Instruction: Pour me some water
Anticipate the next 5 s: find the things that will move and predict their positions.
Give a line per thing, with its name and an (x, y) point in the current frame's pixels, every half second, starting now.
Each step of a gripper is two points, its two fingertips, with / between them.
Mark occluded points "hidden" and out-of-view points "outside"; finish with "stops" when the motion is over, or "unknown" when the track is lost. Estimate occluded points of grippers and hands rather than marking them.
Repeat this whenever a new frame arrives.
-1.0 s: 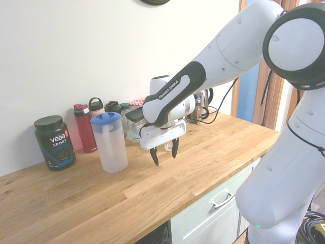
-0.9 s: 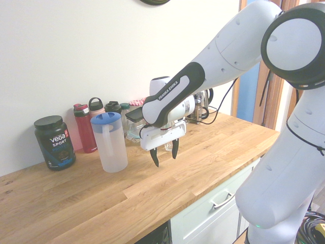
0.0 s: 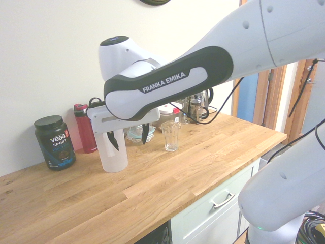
translucent pitcher with blue lid: (110, 142) (110, 142) (110, 142) (109, 142) (109, 142) (112, 137) (129, 135) (163, 132) (189, 126) (195, 117) (202, 107)
robot gripper: (118, 150)/(144, 144) (97, 142)/(121, 138) (95, 141)/(114, 137) (98, 140)/(110, 138) (102, 140)/(110, 140) (109, 133)/(117, 131) (132, 127)/(140, 122) (173, 121)/(178, 117) (201, 114)/(203, 111) (205, 106)/(207, 104) (209, 99)/(211, 97)

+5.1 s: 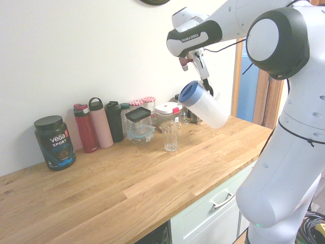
translucent pitcher with blue lid: (204, 105) (197, 110) (196, 118) (195, 117) (200, 110) (208, 101) (195, 105) (156, 110) (117, 122) (104, 138) (103, 152)
robot gripper: (210, 97)/(212, 95) (203, 103)/(206, 101) (197, 110)/(200, 108) (196, 108)/(199, 106) (204, 99)/(207, 97) (216, 87)/(219, 84) (207, 94)/(211, 91) (171, 101)/(176, 98) (129, 112)/(135, 108) (112, 126)/(118, 122) (109, 140)/(115, 136)

